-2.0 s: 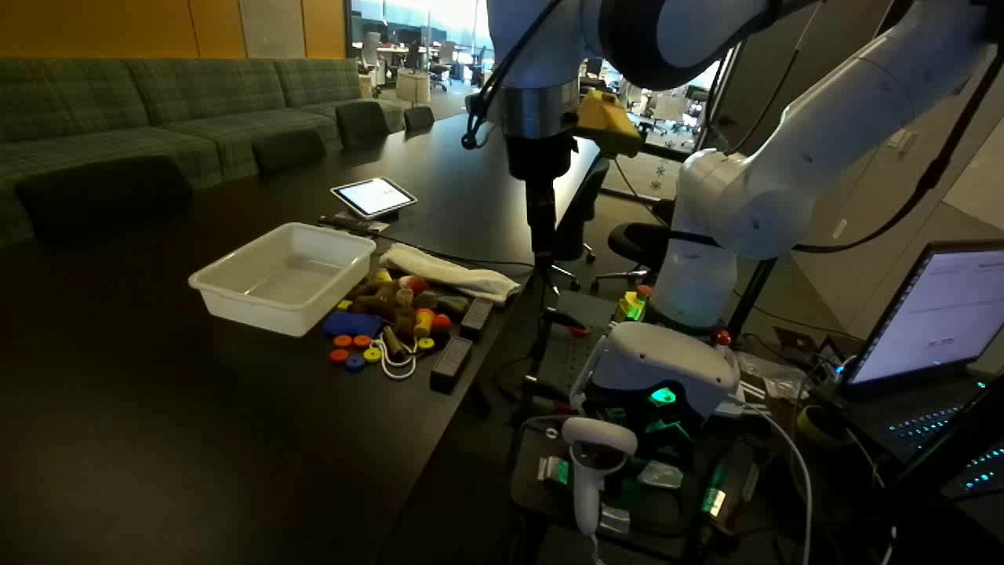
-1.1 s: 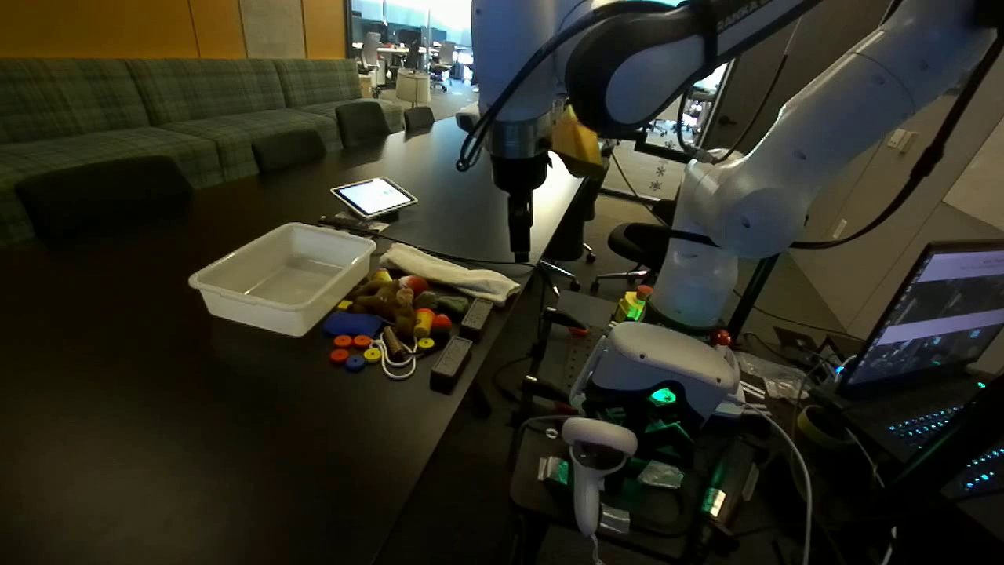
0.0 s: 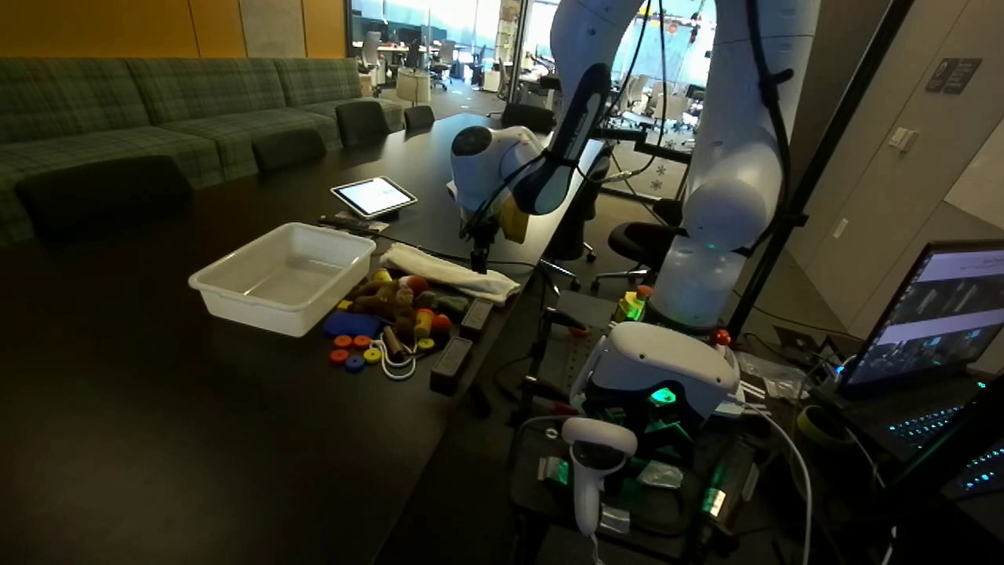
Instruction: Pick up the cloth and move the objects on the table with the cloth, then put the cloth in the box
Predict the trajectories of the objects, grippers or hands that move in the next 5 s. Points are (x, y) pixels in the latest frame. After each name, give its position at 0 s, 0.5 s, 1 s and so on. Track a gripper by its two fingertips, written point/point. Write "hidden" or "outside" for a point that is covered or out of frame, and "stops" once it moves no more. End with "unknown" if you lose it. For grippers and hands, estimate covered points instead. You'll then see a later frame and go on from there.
white cloth: (450, 273) (450, 273) (450, 273) (450, 273) (459, 275) (474, 277) (497, 268) (513, 265) (516, 280) (519, 296) (517, 312)
gripper: (488, 243)/(481, 272) (471, 264)/(460, 289) (462, 270)/(447, 290) (464, 277)/(453, 291) (473, 278)/(469, 284) (488, 275)/(484, 281) (516, 244)/(511, 250) (535, 218)/(528, 224) (546, 228)/(540, 235) (533, 261)/(529, 268) (518, 284)/(515, 292)

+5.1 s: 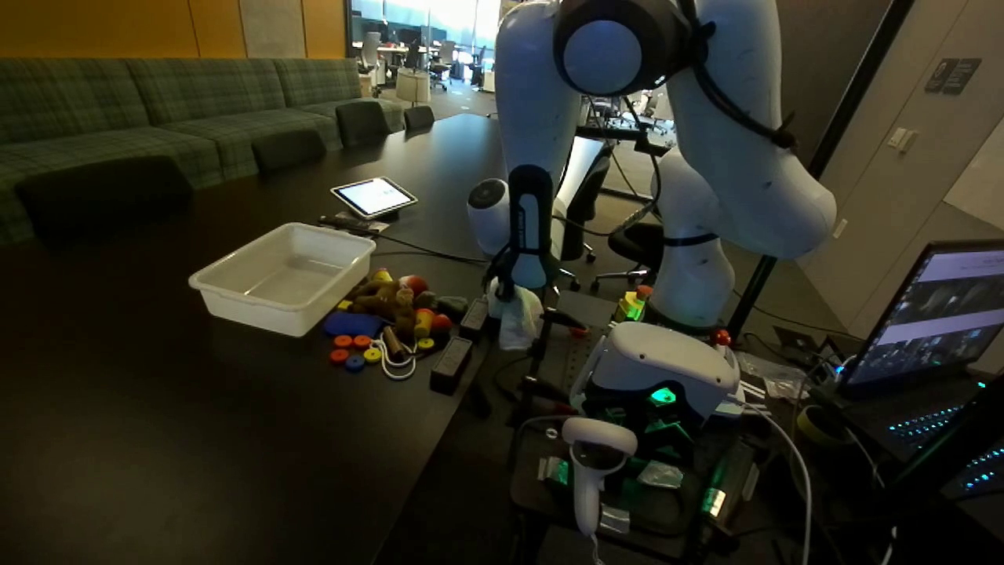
white cloth: (516, 314) (501, 326) (488, 342) (468, 366) (433, 399) (373, 448) (314, 497) (298, 482) (363, 396) (422, 317) (447, 284)
dark grey eraser: (450, 364) (450, 367) (447, 380) (436, 405) (430, 421) hidden hidden (243, 554) stops
dark grey eraser: (475, 320) (466, 330) (467, 358) (432, 383) (393, 407) (347, 429) (301, 451) hidden (289, 457) stops
red ball: (441, 325) (440, 325) (430, 333) hidden hidden hidden (419, 342) (419, 342) (422, 342) (427, 341) (442, 334)
gripper: (514, 287)/(511, 295) (481, 299)/(479, 308) (458, 323)/(456, 332) (439, 344)/(435, 354) (421, 377)/(414, 388) (362, 427)/(350, 439) (281, 480)/(263, 495) (279, 434)/(264, 449) (366, 342)/(359, 353) (436, 267)/(430, 275) (463, 241)/(456, 248)

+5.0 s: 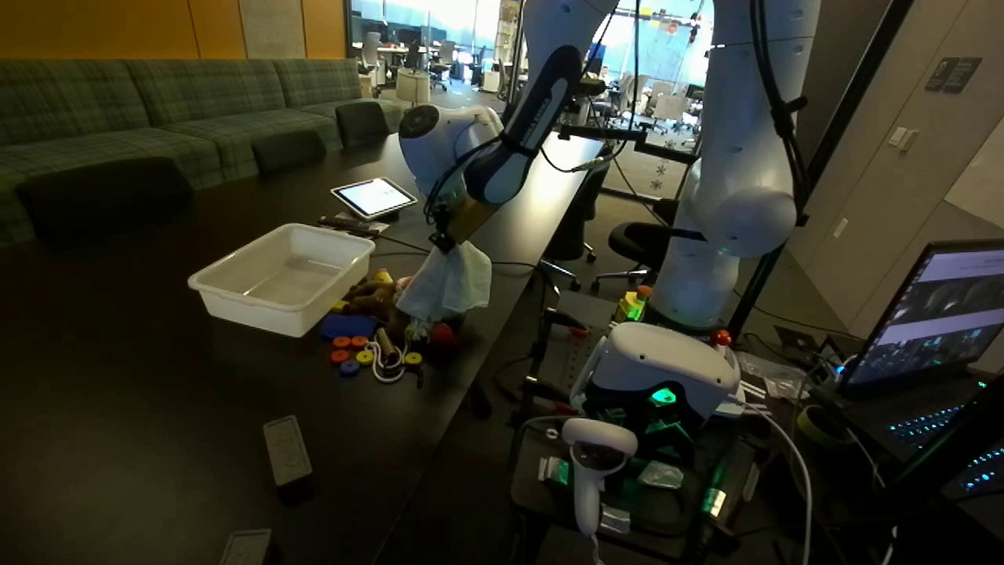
white cloth: (447, 284) (443, 283) (450, 295) (469, 302) (478, 315) (464, 340) (431, 375) (395, 417) (357, 463) (338, 481) (348, 413)
dark grey eraser: (289, 457) (289, 457) (289, 457) (289, 457) (289, 457) (289, 457) (289, 457) (280, 461) (264, 469) (252, 471) (251, 471)
brown plush toy: (376, 306) (376, 306) (376, 306) (376, 306) (376, 306) (376, 306) hidden hidden (348, 319) hidden hidden
red plush radish with green leaves: (427, 303) (427, 303) hidden hidden hidden hidden hidden hidden hidden hidden (402, 337)
blue sponge: (347, 325) (347, 325) (347, 325) (347, 325) (347, 325) (337, 327) (317, 331) hidden hidden hidden (303, 334)
red ball: (442, 334) (444, 334) (444, 334) (444, 334) (444, 335) (444, 336) hidden hidden hidden hidden (282, 421)
white string with wooden needle: (386, 356) (386, 356) (386, 356) (386, 356) (386, 356) (374, 362) (348, 374) hidden hidden hidden (320, 378)
yellow disc: (413, 358) (413, 358) (413, 358) (413, 358) (413, 358) (403, 367) (383, 386) hidden hidden hidden (282, 450)
yellow disc: (364, 356) (364, 356) (364, 356) (364, 356) (364, 356) (352, 362) (326, 375) hidden hidden hidden (290, 383)
blue disc: (348, 367) (348, 367) (348, 367) (348, 367) (348, 367) (338, 374) (315, 389) hidden hidden hidden (289, 399)
orange disc: (339, 356) (339, 356) (339, 356) (339, 356) (339, 356) (329, 359) (307, 366) hidden hidden hidden (286, 369)
orange disc: (340, 341) (340, 341) (340, 341) (340, 341) (340, 341) (330, 343) (308, 347) hidden hidden hidden (290, 348)
orange disc: (358, 341) (358, 341) (358, 341) (358, 341) (358, 341) (346, 345) (319, 354) hidden hidden hidden (300, 358)
gripper: (463, 241)/(456, 248) (460, 243)/(452, 249) (471, 278)/(465, 284) (482, 282)/(478, 290) (498, 296)/(496, 305) (466, 306)/(463, 316) (423, 336)/(421, 346) (381, 378)/(378, 390) (326, 425)/(322, 440) (300, 431)/(294, 446) (341, 361)/(336, 374)

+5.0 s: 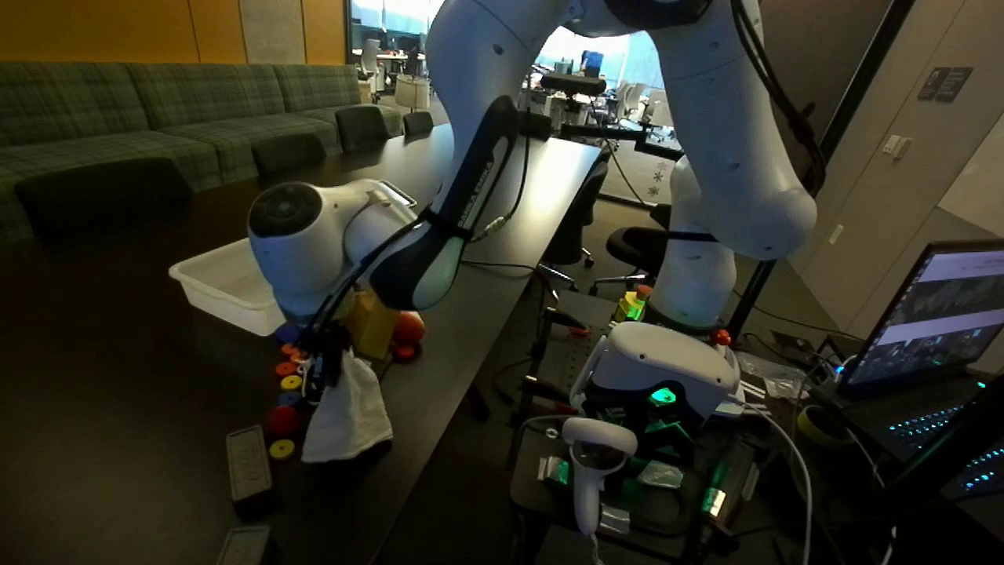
white cloth: (348, 413) (391, 323) (415, 291) (419, 285) (417, 286) (415, 287) (403, 298) (375, 329) (350, 371) (331, 408) (316, 417)
dark grey eraser: (251, 471) (251, 471) (251, 471) (251, 471) (251, 471) (251, 471) (251, 471) (246, 476) (187, 540) hidden hidden
brown plush toy: hidden (348, 319) (348, 319) (348, 319) (348, 320) (348, 320) (344, 326) (314, 368) (273, 428) (230, 486) (213, 501)
red plush radish with green leaves: (402, 337) (402, 337) (402, 337) (402, 337) (402, 337) (402, 337) (398, 341) (396, 353) (402, 381) (403, 398) (402, 400)
blue sponge: (303, 334) (303, 334) (303, 334) (303, 334) (303, 334) (303, 334) (301, 336) (268, 378) (218, 445) (167, 502) (144, 523)
red ball: (282, 421) (282, 421) (282, 421) (282, 421) (282, 421) (282, 421) (282, 421) (274, 433) (223, 504) hidden hidden
yellow tub with orange lid: hidden (347, 348) (348, 348) (348, 348) (348, 348) (348, 348) (351, 350) (359, 365) (330, 402) (315, 448) (303, 466)
yellow tub with purple lid: hidden hidden (383, 279) (378, 281) (373, 283) (367, 285) (353, 295) (316, 320) (284, 359) hidden hidden
white string with wooden needle: (320, 378) (320, 378) (320, 378) (320, 378) (320, 378) (320, 378) (322, 381) (303, 420) (257, 497) (200, 555) (196, 563)
yellow disc: (282, 450) (282, 450) (282, 450) (282, 450) (282, 450) (282, 450) (282, 450) (279, 456) (235, 530) hidden hidden
yellow disc: (290, 383) (290, 383) (290, 383) (290, 383) (290, 383) (290, 383) (290, 383) (240, 424) (171, 494) (115, 556) hidden
blue disc: (289, 399) (289, 399) (289, 399) (289, 399) (289, 399) (289, 399) (289, 399) (261, 423) (209, 488) hidden hidden
orange disc: (286, 369) (286, 369) (286, 369) (286, 369) (286, 369) (286, 369) (284, 370) (228, 405) (172, 441) stops
orange disc: (290, 348) (290, 348) (290, 348) (290, 348) (290, 348) (290, 348) (290, 348) (233, 388) (198, 410) stops
orange disc: (300, 358) (300, 358) (300, 358) (300, 358) (300, 358) (300, 358) (300, 358) (251, 399) (186, 471) (126, 533) (99, 556)
gripper: (341, 361)/(336, 374) (406, 282)/(400, 291) (439, 243)/(432, 250) (428, 246)/(421, 252) (418, 256)/(411, 261) (411, 271)/(405, 276) (393, 284)/(386, 290) (361, 316)/(353, 323) (337, 358)/(328, 367) (313, 396)/(303, 406) (286, 404)/(274, 415)

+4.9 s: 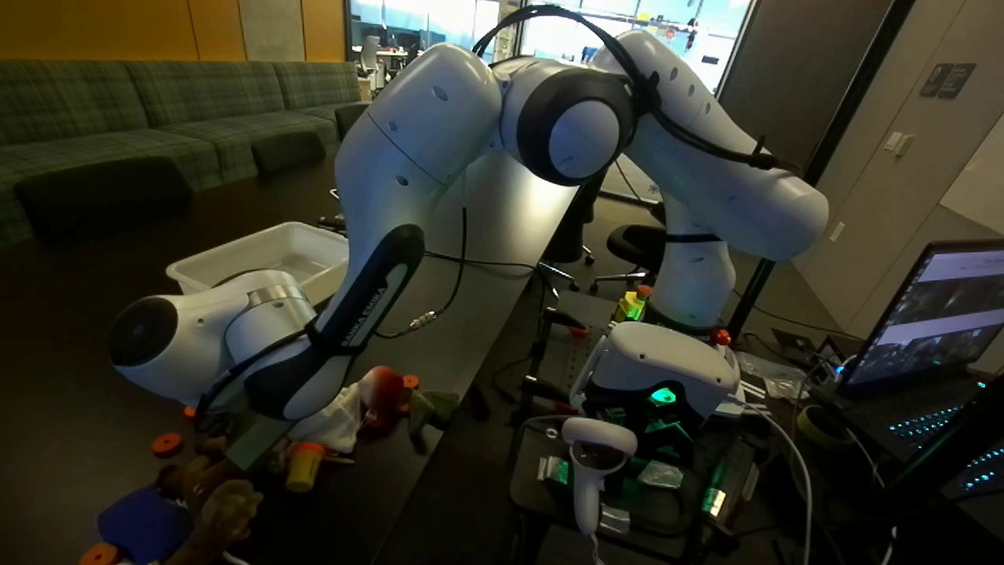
white cloth: (318, 419) (306, 392) (333, 322) (435, 289) (483, 309) (477, 336) (461, 361) (415, 426) (354, 491) (307, 522) (282, 480)
brown plush toy: (212, 502) (216, 494) (216, 493) (216, 493) (216, 493) (216, 493) (216, 493) (216, 493) (203, 500) hidden (191, 501)
red plush radish with green leaves: (402, 400) (402, 400) (402, 400) (402, 400) (402, 400) (402, 400) (398, 405) (354, 456) hidden hidden hidden
blue sponge: (144, 523) (144, 523) (144, 523) (144, 523) (144, 523) (144, 523) (144, 523) (144, 523) (136, 523) (115, 525) (113, 521)
yellow tub with purple lid: hidden hidden (281, 372) (251, 388) (253, 388) (260, 385) (240, 394) (270, 381) (248, 389) hidden hidden
gripper: (290, 406)/(278, 417) (277, 353)/(264, 363) (342, 275)/(330, 281) (445, 245)/(435, 250) (485, 282)/(477, 288) (467, 333)/(461, 342) (442, 376)/(439, 388) (396, 433)/(394, 447) (314, 519)/(310, 539) outside (228, 469)/(222, 490)

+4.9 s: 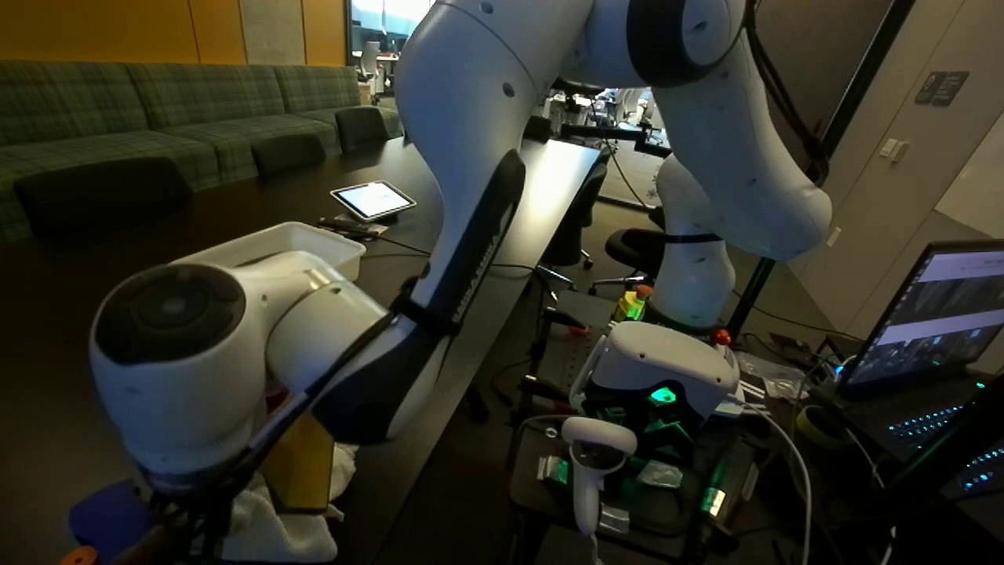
white cloth: (282, 507) (282, 405) (315, 315) (353, 312) (371, 320) (370, 321) (351, 331) (323, 353) (305, 370) (282, 397) (259, 411)
brown plush toy: (191, 501) (191, 501) (191, 498) (191, 498) (191, 498) (191, 498) (191, 498) (191, 498) (191, 498) (180, 511) (169, 523)
red plush radish with green leaves: hidden (279, 498) (297, 499) stops
blue sponge: (113, 521) (113, 521) (114, 522) (115, 523) (115, 523) (115, 523) (115, 523) (115, 523) (115, 523) (104, 540) (91, 554)
yellow tub with purple lid: hidden hidden (265, 383) (259, 385) (259, 385) (259, 385) (256, 387) (254, 388) (246, 396) (220, 428) (204, 447)
gripper: (223, 505)/(217, 528) (248, 370)/(241, 384) (304, 268)/(296, 277) (355, 274)/(348, 282) (370, 308)/(364, 317) (369, 312)/(364, 320) (346, 317)/(341, 326) (308, 341)/(302, 350) (286, 352)/(280, 363) (253, 381)/(248, 393) (195, 390)/(189, 403)

